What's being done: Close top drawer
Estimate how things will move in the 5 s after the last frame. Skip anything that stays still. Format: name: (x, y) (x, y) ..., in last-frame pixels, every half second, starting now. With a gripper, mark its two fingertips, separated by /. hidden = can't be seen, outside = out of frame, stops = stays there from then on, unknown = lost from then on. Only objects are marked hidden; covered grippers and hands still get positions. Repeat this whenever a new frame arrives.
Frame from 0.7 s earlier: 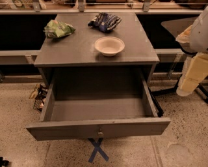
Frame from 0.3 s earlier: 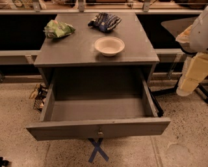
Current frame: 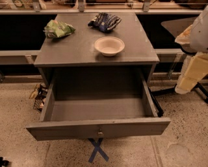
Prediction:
grey top drawer: (98, 103) (98, 103) (98, 103) (98, 103) (98, 103) (98, 103) (98, 103) (98, 102) (98, 100) (98, 97) (98, 93)
robot gripper: (178, 92)/(176, 41) (170, 93)/(169, 72) (164, 101)/(163, 94) (159, 113)/(158, 109) (153, 121)/(152, 117) (148, 126)/(148, 122) (147, 129)/(147, 125) (146, 129)/(146, 126) (143, 125)/(143, 122) (140, 119)/(140, 116) (138, 112)/(138, 109)

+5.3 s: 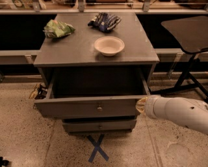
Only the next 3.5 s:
grey top drawer: (98, 91) (98, 88) (97, 85) (97, 82) (97, 81) stops
robot gripper: (136, 107)/(136, 104) (135, 103)/(135, 101) (130, 98)/(130, 95) (127, 93)/(128, 91) (128, 90)/(128, 87) (130, 87)/(130, 85) stops

